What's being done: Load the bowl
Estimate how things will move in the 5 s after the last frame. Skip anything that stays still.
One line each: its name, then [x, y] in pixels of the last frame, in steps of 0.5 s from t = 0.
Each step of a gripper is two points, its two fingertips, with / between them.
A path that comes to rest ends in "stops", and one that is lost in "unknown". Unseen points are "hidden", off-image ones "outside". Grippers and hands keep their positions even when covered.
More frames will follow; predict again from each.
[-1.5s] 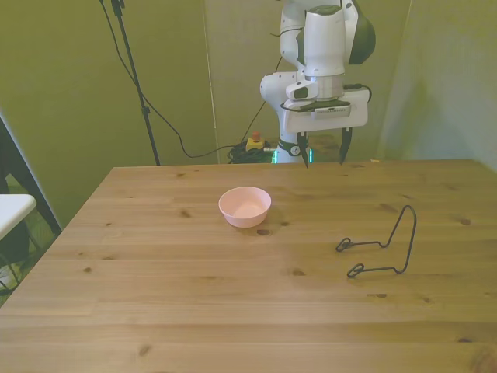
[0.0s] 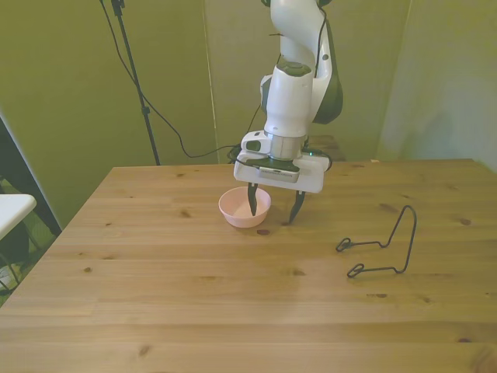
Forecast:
pink bowl: [245, 207] [245, 207] [254, 206] [263, 204] [285, 202] [328, 199] [371, 213] [380, 219] [381, 228] [381, 232] [378, 233]
gripper: [257, 213]/[288, 219] [260, 214]/[285, 218] [269, 215]/[281, 217] [279, 211]/[280, 211] [303, 180]/[303, 180] [348, 178]/[348, 178] [397, 199]/[397, 199] [396, 196]/[396, 196] [396, 207]/[396, 207] [395, 211]/[395, 211] [392, 213]/[392, 213]

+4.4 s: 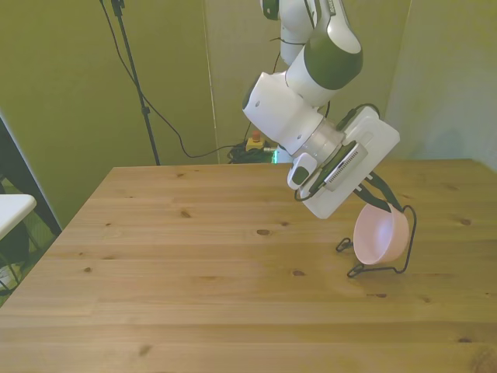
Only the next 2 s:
gripper: [395, 210]/[395, 210] [393, 212]/[393, 212] [389, 213]/[389, 213] [387, 212]/[387, 212] [381, 211]/[390, 202]

